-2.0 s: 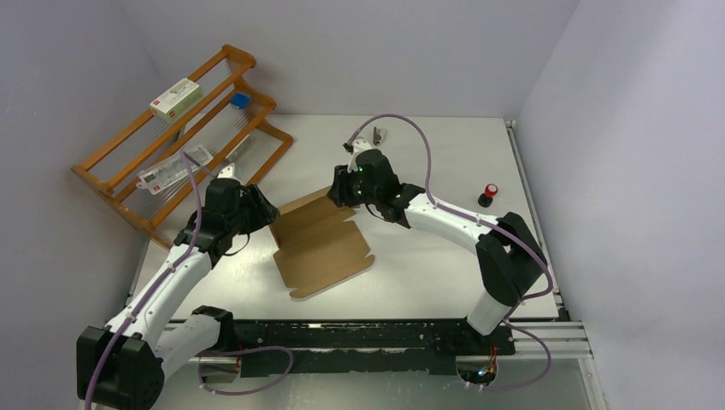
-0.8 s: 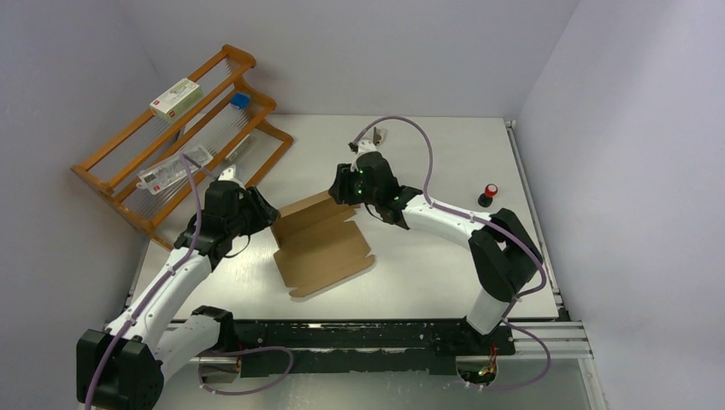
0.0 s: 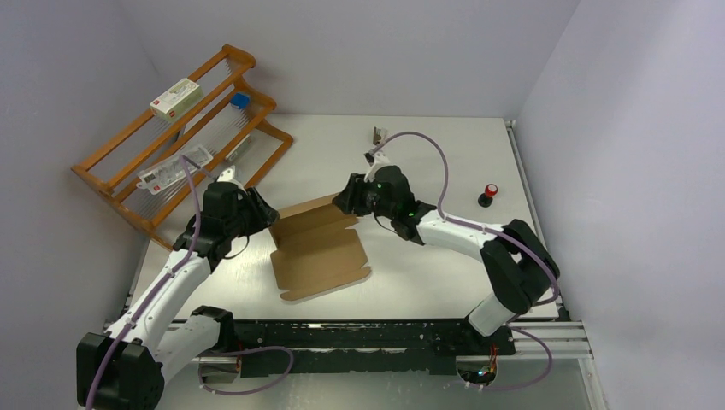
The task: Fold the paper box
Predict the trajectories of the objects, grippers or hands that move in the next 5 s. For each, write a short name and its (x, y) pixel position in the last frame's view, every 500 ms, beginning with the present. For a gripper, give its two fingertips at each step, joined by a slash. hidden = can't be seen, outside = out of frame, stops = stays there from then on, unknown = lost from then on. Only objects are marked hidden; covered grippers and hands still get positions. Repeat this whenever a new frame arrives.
robot's left gripper: (266, 218)/(277, 213) (266, 217)/(277, 212) (266, 217)/(277, 212) (267, 217)/(278, 213) (267, 217)/(278, 213) (266, 217)/(278, 213) (266, 217)/(278, 213) (266, 216)/(278, 212) (263, 216)/(276, 212) (260, 199)/(281, 197) (309, 231)/(331, 238)
robot's right gripper: (334, 200)/(345, 199) (358, 218)/(369, 217) (354, 224)/(365, 225) (346, 224)/(352, 224) (340, 226)/(344, 225) (338, 220)/(346, 216) (363, 208)/(375, 202) (357, 211)/(367, 202) (353, 207)/(354, 206) (353, 215)/(353, 215) (353, 214)/(354, 214)

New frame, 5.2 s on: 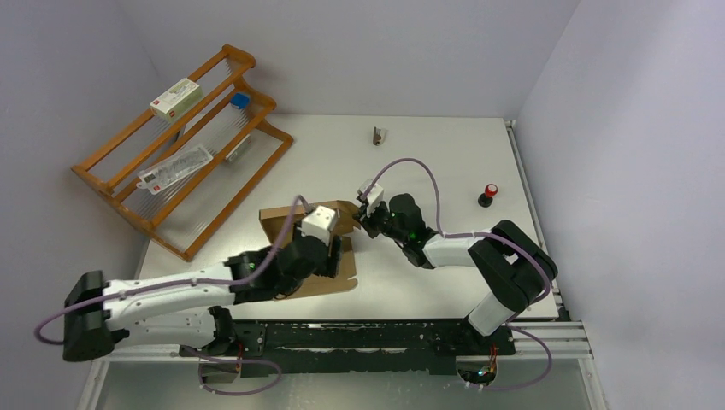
brown cardboard box: (308, 250) (308, 250) (310, 248) (299, 248) (297, 249) (295, 249) (291, 245) (288, 241) (290, 239) (288, 238) (285, 236)
robot's left gripper: (320, 241)/(341, 250) (330, 241)/(354, 251) (331, 236)/(355, 244) (318, 237)/(343, 244) (326, 236)/(349, 245) (327, 232)/(344, 236) (319, 231)/(331, 233) (319, 235)/(331, 237) stops
robot's right gripper: (353, 215)/(354, 214) (353, 217)/(353, 217) (356, 216)/(356, 216) (349, 222)/(349, 222) (348, 224)/(348, 223) (347, 224)/(347, 224) (346, 225)/(347, 225) (347, 225)/(350, 221) (358, 212)/(363, 206) (341, 230)/(345, 223) (334, 234)/(338, 225)

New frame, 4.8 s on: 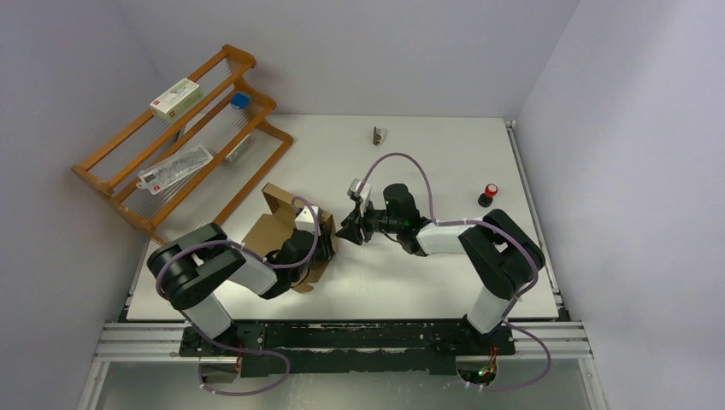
brown cardboard box: (287, 238) (281, 232) (280, 231) (280, 231) (282, 233) (284, 237) (284, 240) (284, 239) (280, 248) (270, 258) (264, 258)
robot's left gripper: (327, 236)/(335, 237) (321, 239)/(332, 241) (314, 241)/(328, 243) (299, 243)/(310, 243) (305, 247)/(314, 246) (311, 253)/(319, 253) (312, 255)/(320, 255) (313, 255)/(320, 255) (318, 258)/(325, 258) (309, 252)/(316, 251) (276, 264)/(285, 261)
robot's right gripper: (335, 234)/(340, 225) (331, 238)/(335, 228) (330, 239)/(335, 229) (329, 240)/(334, 230) (327, 247)/(331, 237) (329, 245)/(337, 233) (329, 246)/(337, 234) (328, 248)/(336, 234) (325, 236)/(336, 224) (324, 240)/(334, 227) (319, 246)/(328, 232)

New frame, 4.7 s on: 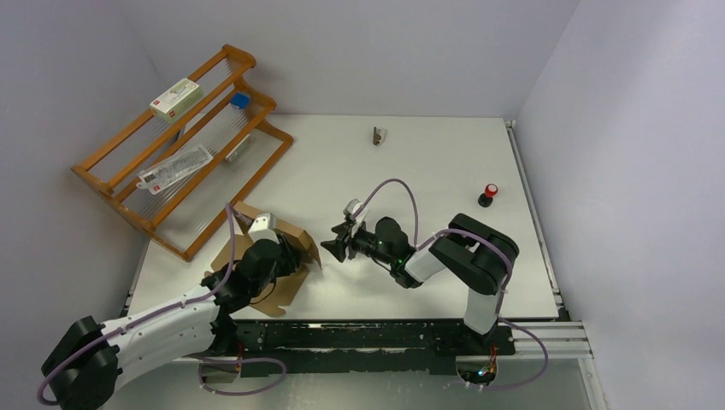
brown cardboard box: (263, 258) (265, 258) (262, 258) (259, 258) (256, 257) (266, 256) (279, 255) stops
robot's left gripper: (294, 253)/(301, 252) (275, 266)/(285, 264) (288, 265)/(297, 263) (293, 266)/(302, 264) (267, 267)/(290, 260) (277, 271)/(294, 267) (304, 266)/(315, 263) (300, 268)/(313, 265) (281, 265)/(298, 261) stops
robot's right gripper: (321, 242)/(330, 229) (321, 253)/(329, 239) (313, 254)/(321, 239) (308, 250)/(317, 234) (312, 254)/(322, 239) (311, 257)/(320, 241) (313, 250)/(324, 234) (323, 242)/(335, 225) (332, 244)/(343, 228) (343, 231)/(354, 217) (334, 245)/(343, 230)

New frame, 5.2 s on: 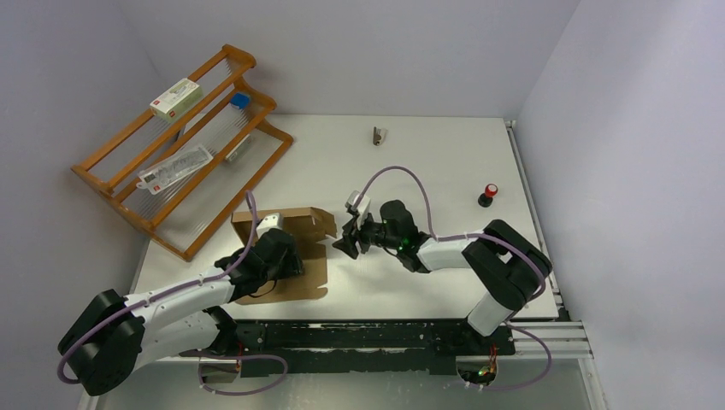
robot's left gripper: (286, 265)/(301, 262) (281, 264)/(299, 261) (272, 256)/(292, 252) (276, 252)/(296, 249) (279, 250)/(299, 246) (283, 248)/(302, 245) (286, 249)/(303, 245) (287, 250)/(304, 247) (284, 253)/(303, 249) (286, 251)/(306, 246) (280, 250)/(301, 244)
robot's right gripper: (333, 243)/(342, 227) (338, 212)/(350, 198) (331, 224)/(340, 209) (329, 234)/(337, 218) (337, 244)/(346, 229) (328, 253)/(336, 238) (341, 257)/(352, 243) (328, 269)/(338, 255) (330, 252)/(344, 241) (311, 253)/(330, 237) (313, 262)/(331, 247)

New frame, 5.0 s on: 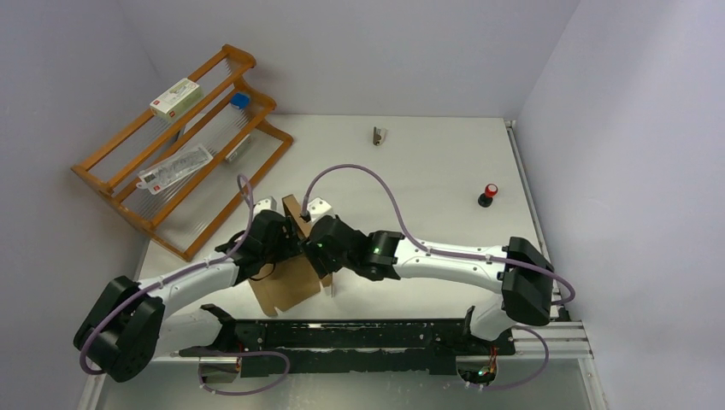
brown cardboard box: (285, 255) (298, 257) (297, 260) (297, 261) (297, 261) (297, 261) (296, 267) (295, 271) (292, 273) (292, 274) (300, 278)
robot's left gripper: (280, 250)/(301, 243) (270, 244)/(292, 236) (252, 193)/(283, 192) (263, 195)/(289, 215) (289, 205)/(303, 232) (300, 207)/(307, 223) (306, 216)/(308, 223) (307, 223)/(308, 227) (307, 223)/(308, 226) (305, 224)/(306, 227) (306, 230)/(308, 234)
robot's right gripper: (313, 262)/(331, 247) (328, 229)/(338, 216) (322, 221)/(331, 201) (346, 227)/(360, 209) (352, 234)/(366, 220) (350, 232)/(365, 218) (358, 224)/(373, 211) (358, 230)/(370, 218) (342, 249)/(348, 236) (328, 254)/(336, 241) (324, 249)/(331, 239)

